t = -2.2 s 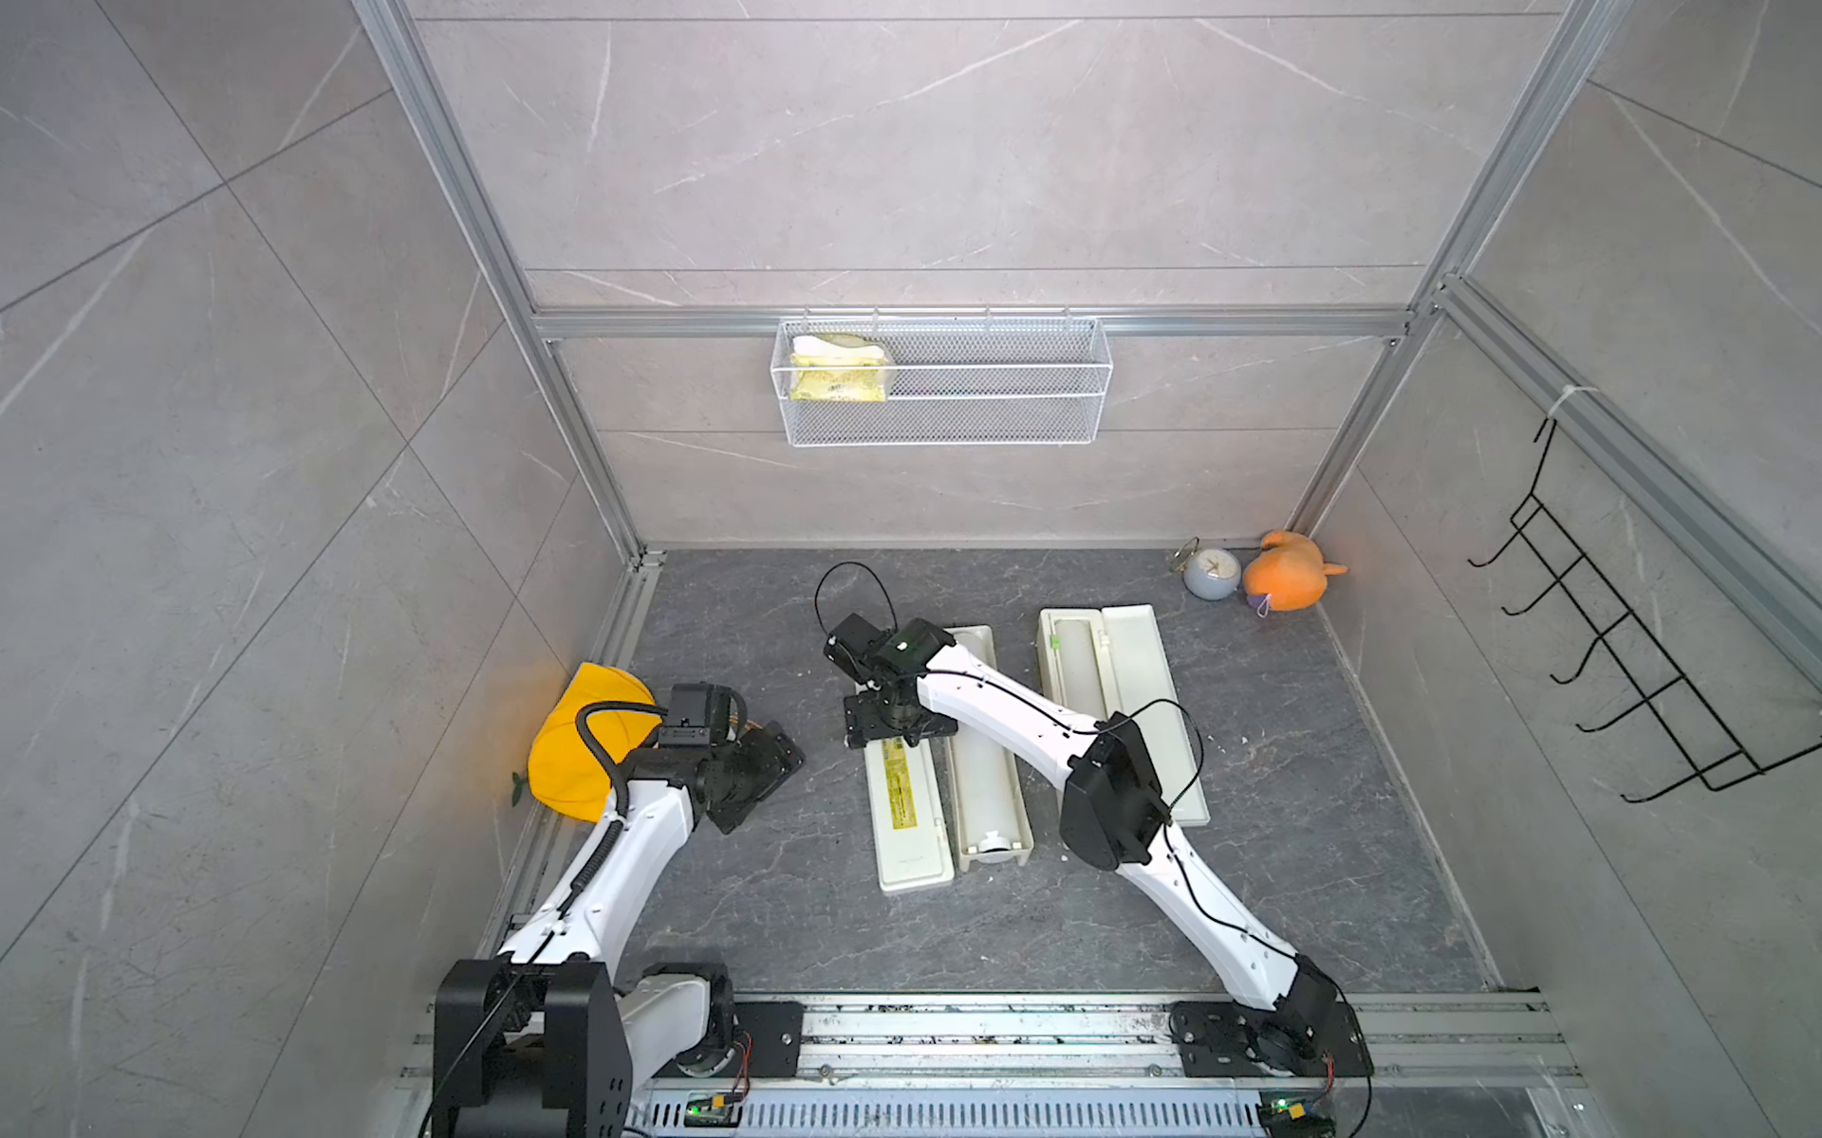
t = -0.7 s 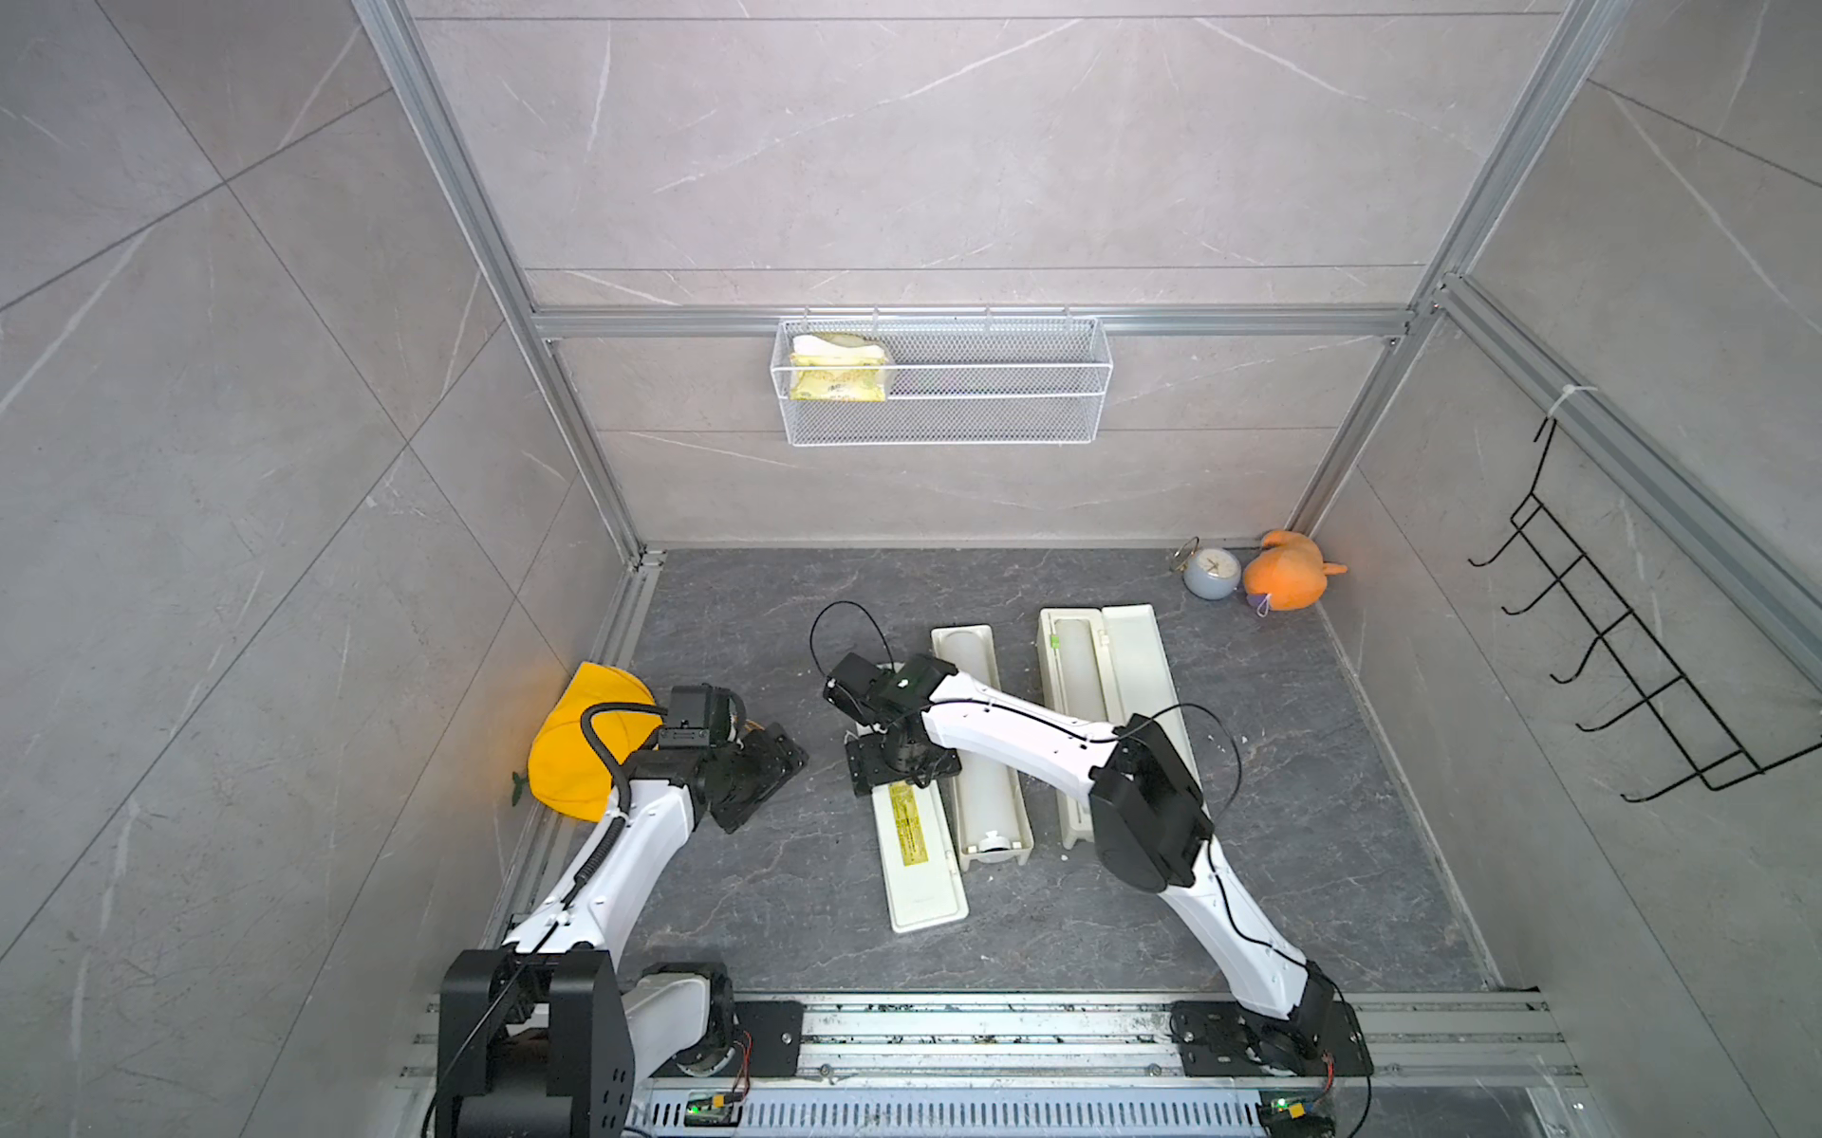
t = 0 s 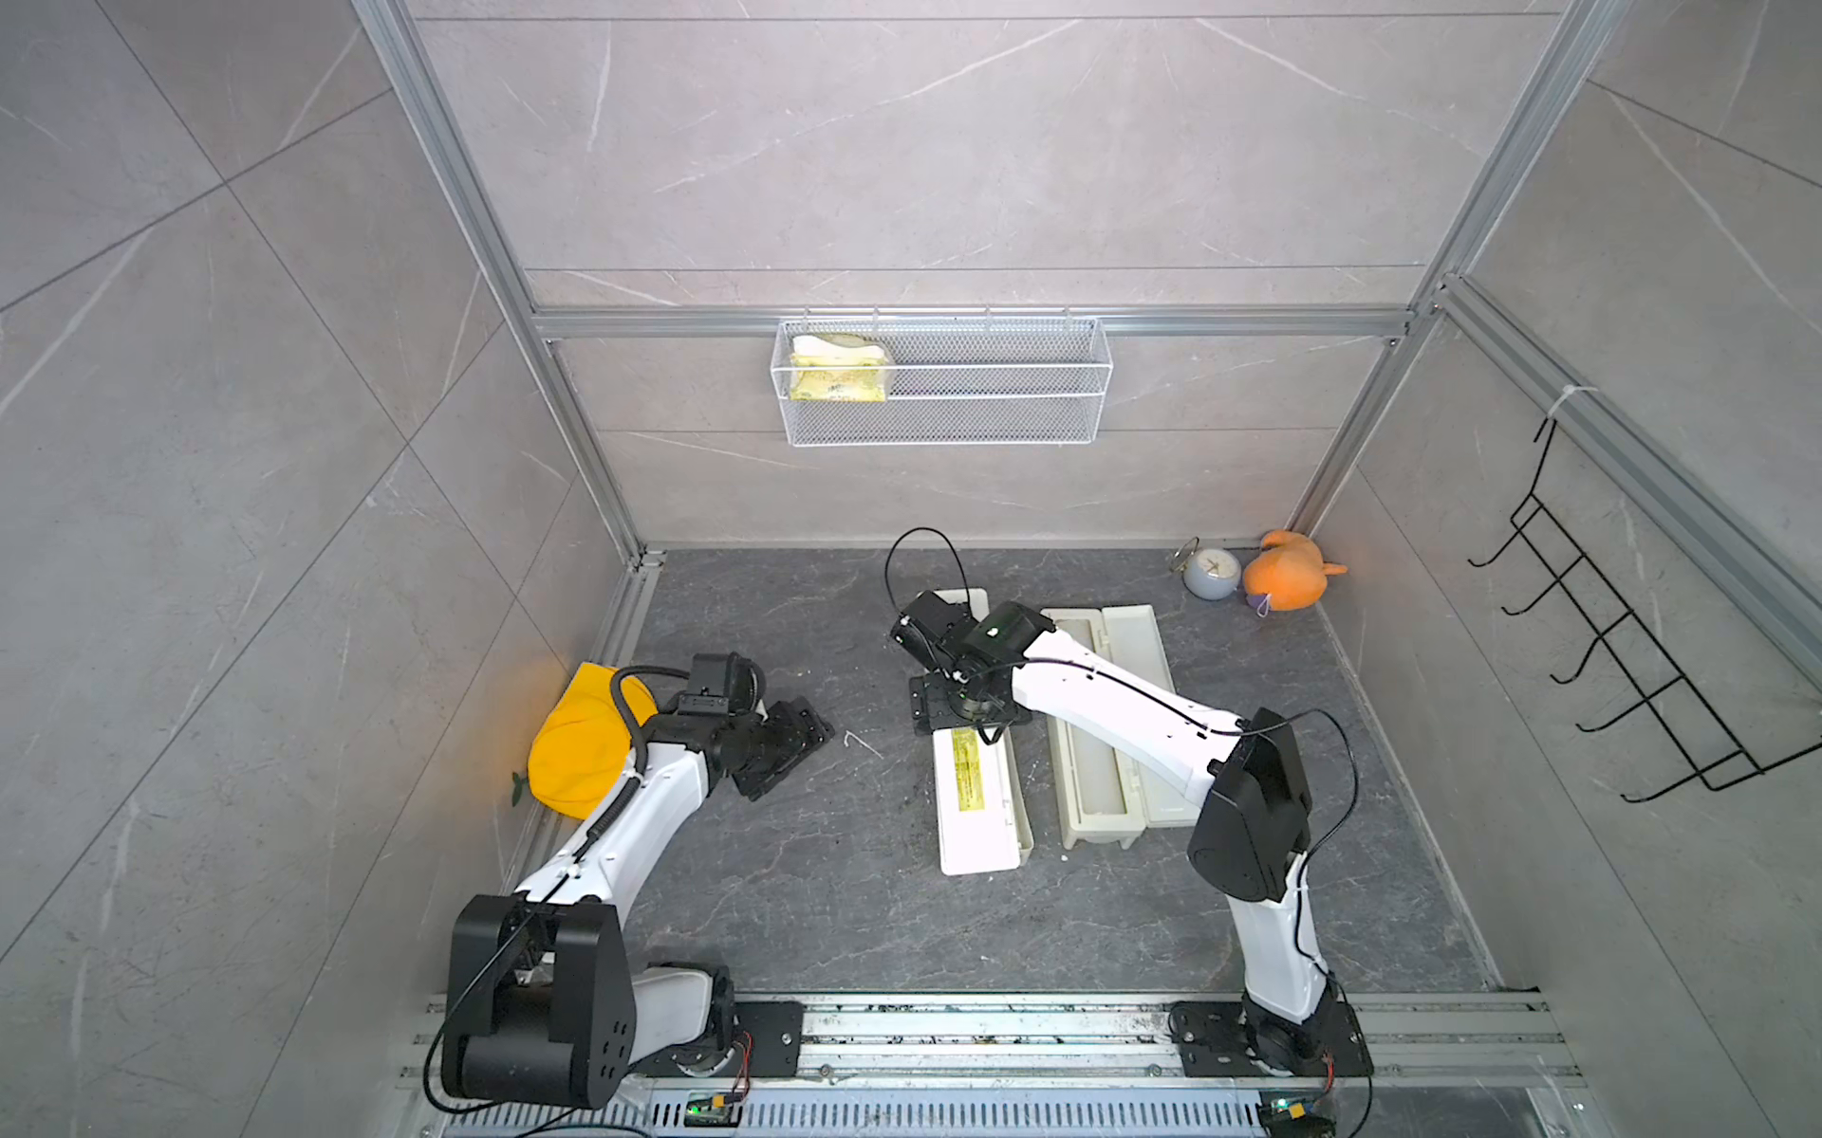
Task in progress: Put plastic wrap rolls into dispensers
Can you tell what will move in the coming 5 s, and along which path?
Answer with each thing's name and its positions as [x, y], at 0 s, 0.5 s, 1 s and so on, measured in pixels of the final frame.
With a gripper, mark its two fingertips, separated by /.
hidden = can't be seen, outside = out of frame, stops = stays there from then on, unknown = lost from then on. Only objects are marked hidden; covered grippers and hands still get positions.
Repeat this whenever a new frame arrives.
robot's left gripper: [790, 769]/[833, 733] [865, 776]/[906, 749] [932, 808]/[971, 789] [951, 828]/[990, 807] [956, 828]/[988, 809] [956, 825]/[985, 807] [957, 825]/[984, 807] [961, 817]/[986, 798] [934, 736]/[967, 712] [932, 668]/[960, 646] [941, 668]/[963, 649]
robot's right gripper: [931, 716]/[999, 708] [946, 708]/[1012, 700] [945, 715]/[1008, 709] [946, 716]/[1009, 711] [941, 712]/[1008, 708] [969, 718]/[1035, 723] [967, 772]/[1023, 789] [969, 770]/[1021, 791] [958, 689]/[1010, 712] [951, 640]/[992, 664] [955, 642]/[991, 664]

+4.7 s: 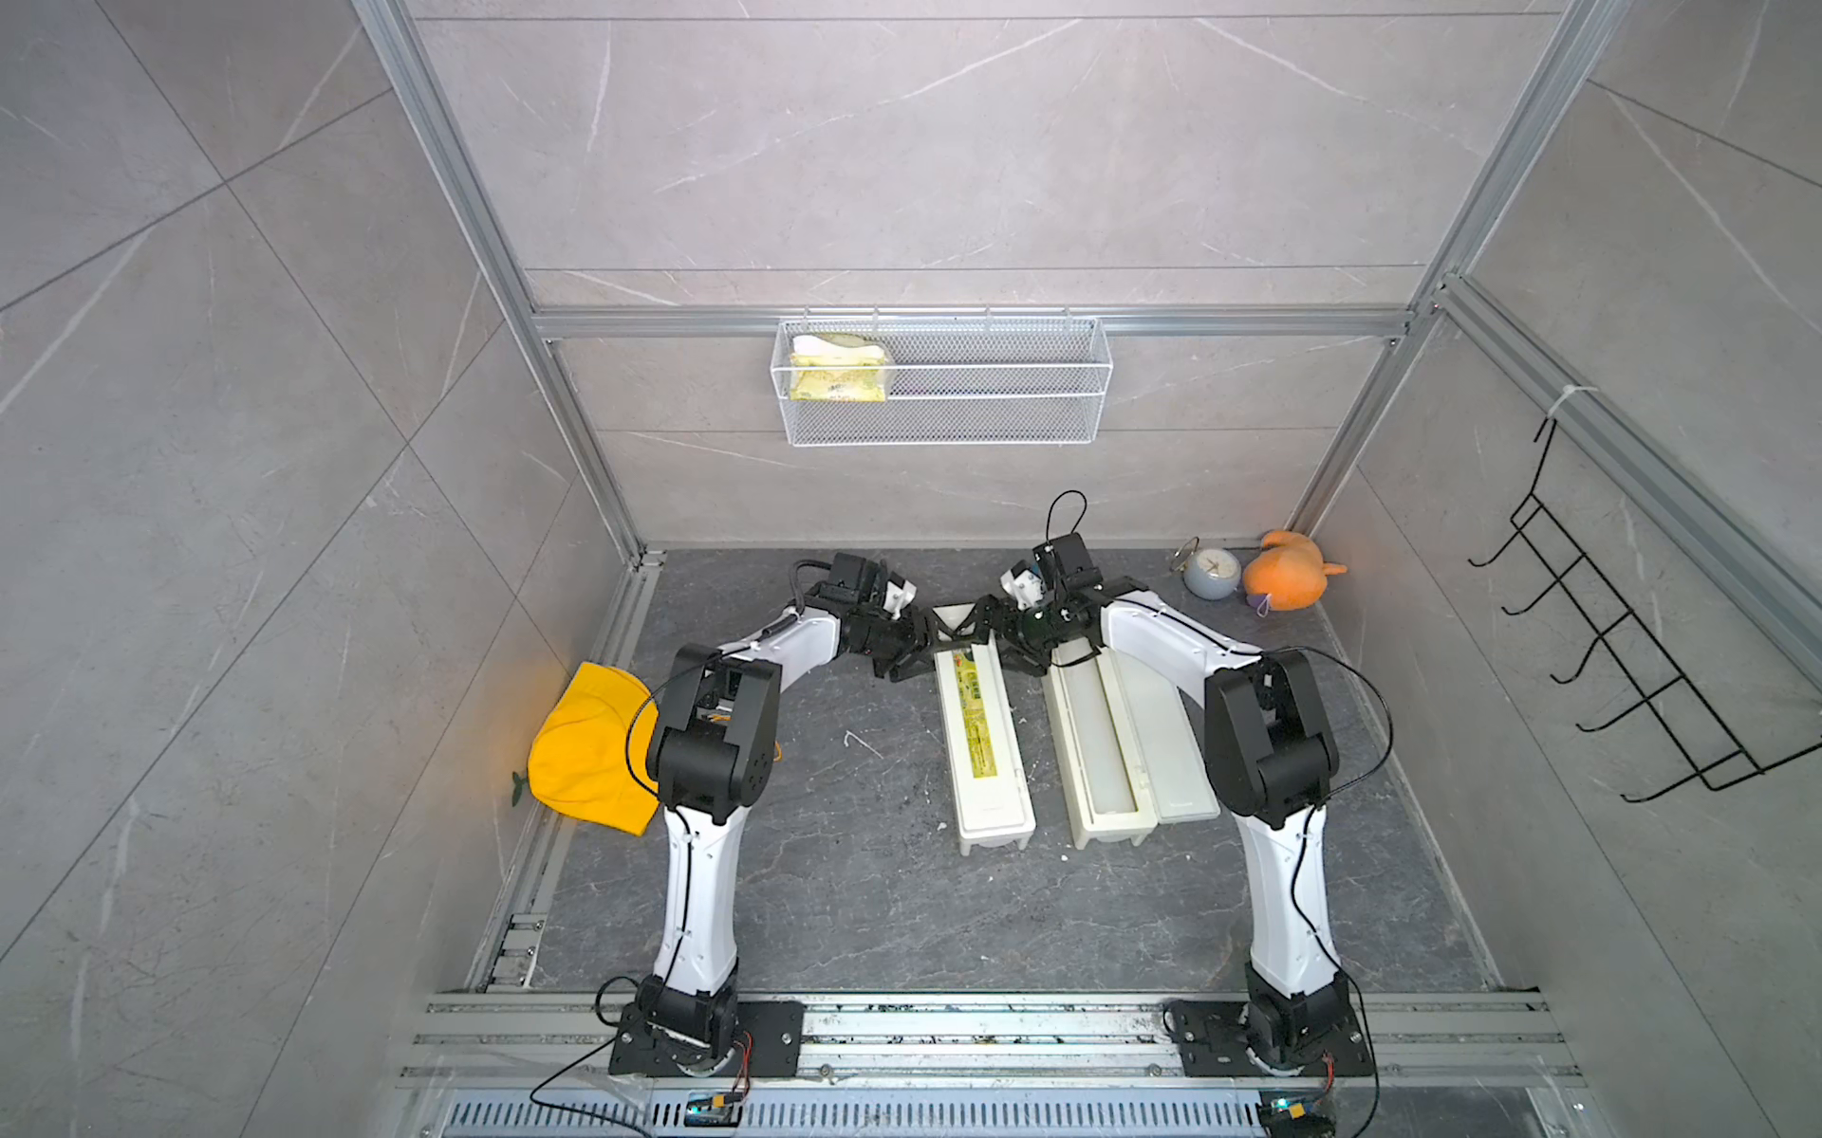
white dispenser lid with yellow label: [979, 723] [981, 723] [982, 723] [980, 725] [976, 729] [977, 730] [989, 724] [1013, 715] [1030, 721] [1013, 717] [994, 731]
white dispenser tray with roll: [979, 731] [979, 731] [979, 731] [978, 733] [975, 737] [974, 741] [974, 743] [973, 743] [968, 742] [952, 740] [928, 740]
robot's left gripper: [939, 667]/[964, 646] [942, 665]/[961, 647] [937, 678]/[962, 655] [901, 716]/[924, 688] [917, 719]/[939, 692] [923, 717]/[947, 688] [936, 705]/[960, 679] [934, 732]/[956, 710] [929, 726]/[947, 712] [912, 717]/[922, 711] [898, 712]/[917, 704]
robot's right gripper: [952, 639]/[992, 664] [959, 645]/[993, 665] [947, 679]/[1007, 686] [944, 701]/[1009, 696] [942, 702]/[1006, 701] [932, 708]/[994, 711] [950, 714]/[1017, 703] [1002, 706]/[1072, 697] [1011, 711]/[1082, 702] [1045, 711]/[1115, 712] [1052, 705]/[1121, 710]

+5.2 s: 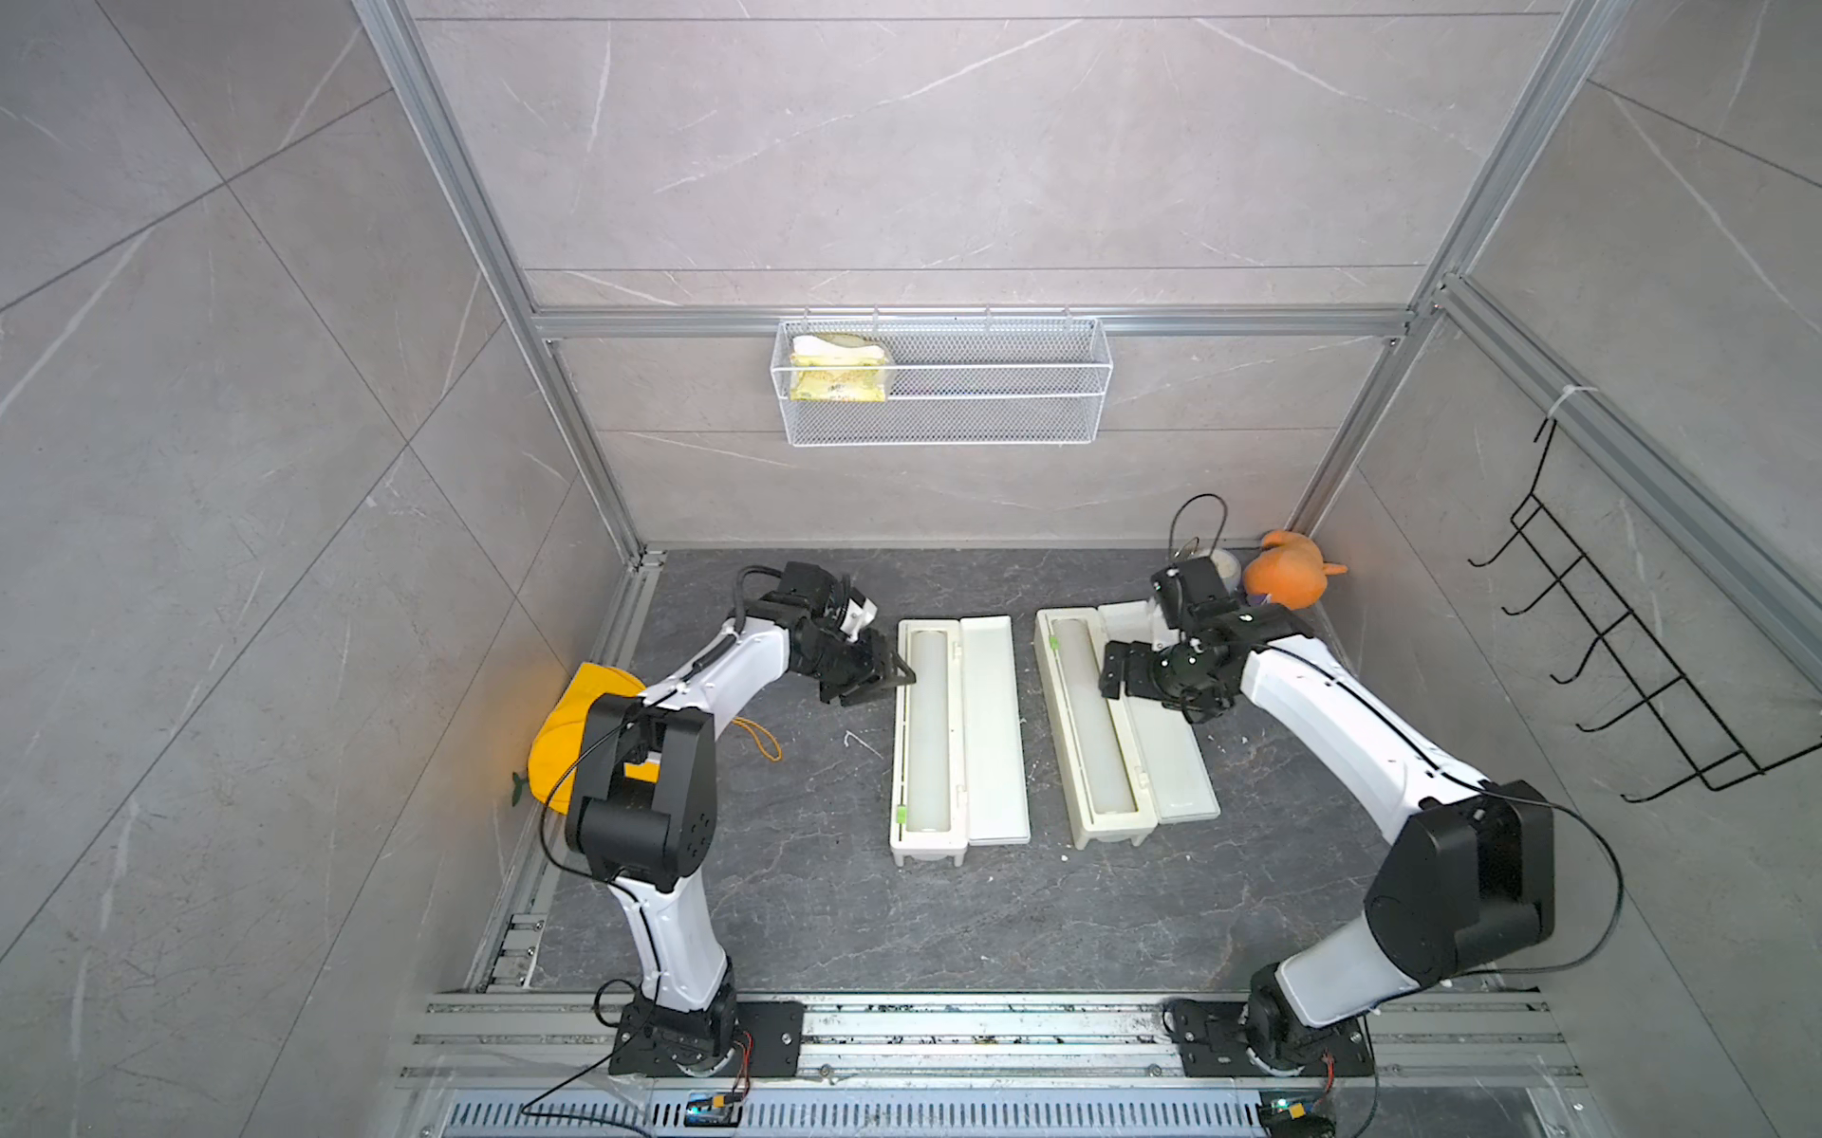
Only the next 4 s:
robot's left gripper: [891, 691]/[913, 678] [742, 694]/[792, 679] [689, 720]/[744, 707] [698, 718]/[755, 710] [692, 720]/[759, 710] [691, 719]/[758, 709] [691, 719]/[758, 709] [693, 734]/[761, 725] [686, 716]/[755, 705]
robot's right gripper: [1101, 685]/[1172, 699] [1218, 691]/[1288, 720] [1206, 727]/[1274, 750] [1189, 697]/[1255, 716] [1165, 697]/[1233, 706] stops

